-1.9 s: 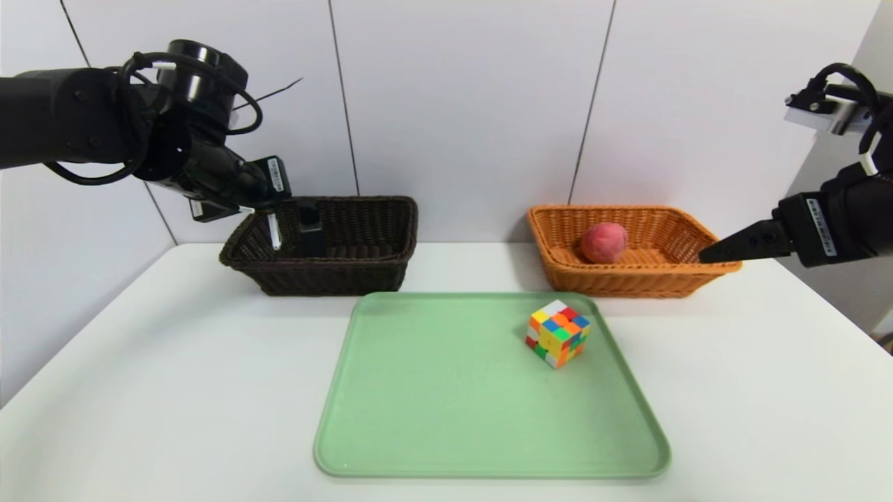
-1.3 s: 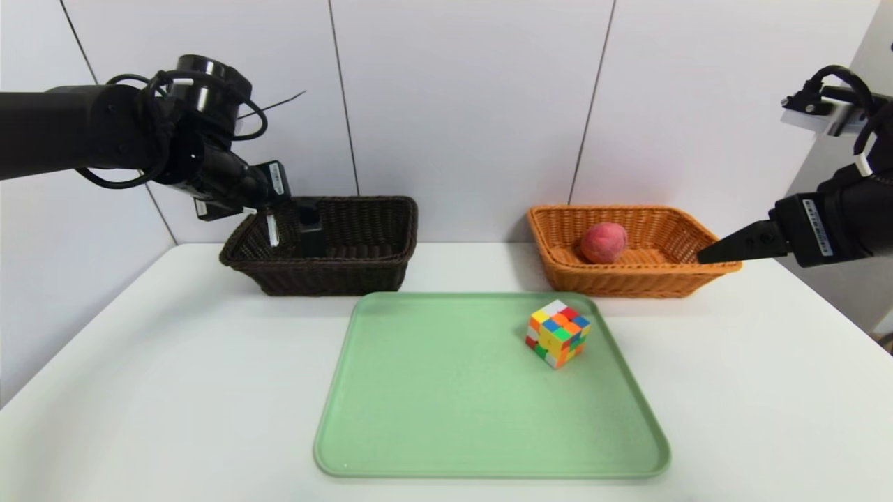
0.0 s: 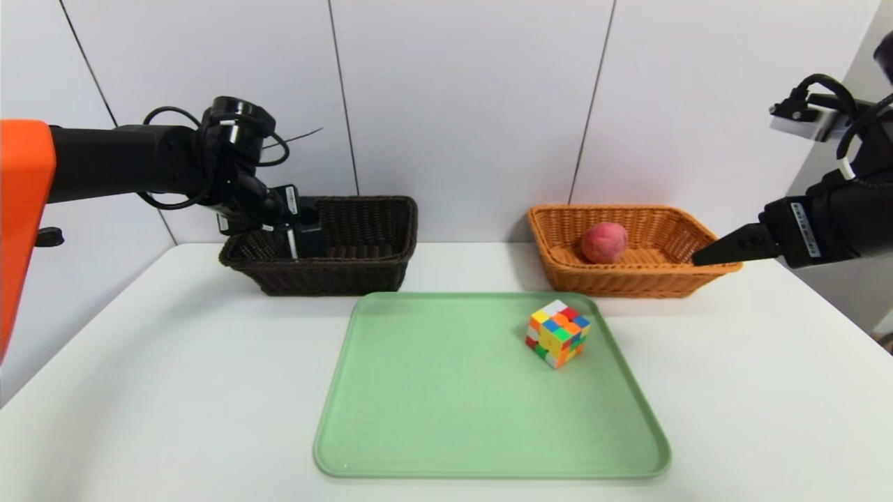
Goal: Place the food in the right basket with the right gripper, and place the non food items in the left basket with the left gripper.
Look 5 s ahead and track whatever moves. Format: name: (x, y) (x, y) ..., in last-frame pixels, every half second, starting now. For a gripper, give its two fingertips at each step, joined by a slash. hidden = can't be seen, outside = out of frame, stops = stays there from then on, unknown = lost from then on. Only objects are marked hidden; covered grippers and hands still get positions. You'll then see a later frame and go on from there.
robot's left gripper: (273, 224)/(289, 220) (253, 213)/(296, 203) (217, 201)/(285, 198) (171, 273)/(257, 275) (145, 320)/(235, 321) (146, 326)/(238, 327) (147, 331)/(237, 332) stops
robot's right gripper: (700, 263)/(772, 252) (700, 263)/(772, 253) (721, 294)/(794, 280) (671, 327)/(735, 307) (627, 359)/(684, 325) (606, 368)/(661, 333) (595, 376)/(649, 342) (575, 361)/(628, 328) (566, 364)/(617, 332) (557, 356)/(608, 327) (552, 356)/(602, 330)

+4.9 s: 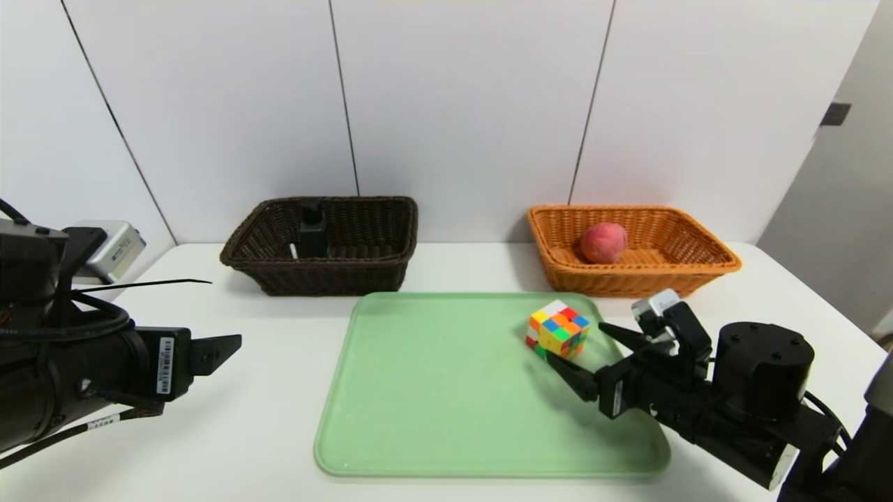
Rubik's cube: (557, 333) (557, 333) (557, 333) (559, 332) (561, 330) (543, 323) (499, 272) (454, 219) (409, 166) (389, 197) (386, 216)
robot's left gripper: (145, 336)/(236, 338) (146, 337)/(237, 339) (148, 338)/(239, 340) (149, 338)/(240, 340) (149, 339)/(239, 341) (147, 342)/(238, 344) (144, 351)/(235, 355) (137, 357)/(229, 361) (136, 354)/(229, 358) (138, 354)/(230, 357) (145, 356)/(236, 360)
robot's right gripper: (554, 357)/(605, 330) (543, 346)/(592, 321) (533, 338)/(581, 314) (529, 338)/(577, 315) (540, 332)/(567, 318) (522, 327)/(550, 311) (456, 261)/(489, 245) (426, 190)/(464, 181) (390, 166)/(426, 161) (369, 203)/(402, 197) (370, 214)/(400, 207)

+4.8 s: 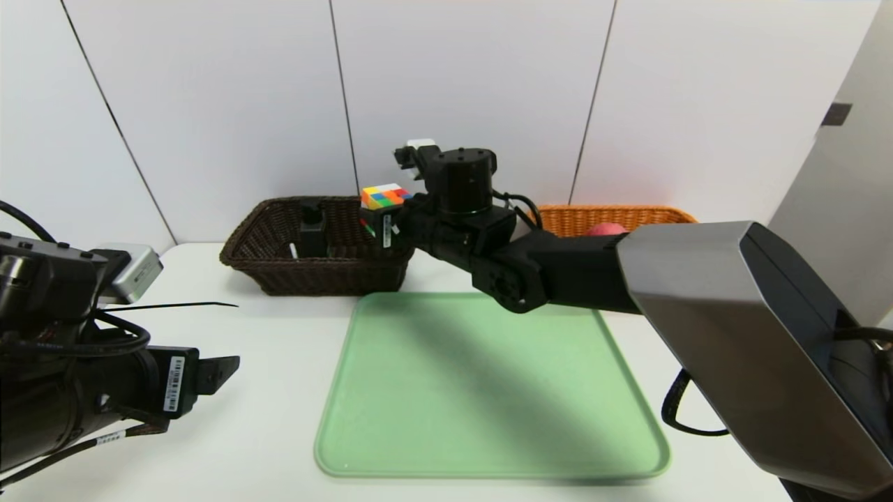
Rubik's cube: (385, 212) (386, 221) (382, 229) (371, 243) stops
robot's left gripper: (142, 355)/(234, 359) (148, 359)/(239, 364) (155, 360)/(244, 366) (156, 360)/(245, 367) (156, 360)/(245, 366) (160, 322)/(249, 325) (156, 312)/(247, 314) (98, 342)/(198, 338) outside/(71, 362) outside outside
robot's right gripper: (367, 210)/(399, 203) (368, 220)/(398, 212) (366, 228)/(396, 220) (362, 228)/(398, 218) (355, 227)/(402, 215) (365, 137)/(426, 132) (497, 104)/(566, 98) (681, 303)/(752, 280) (796, 352)/(888, 337) outside outside

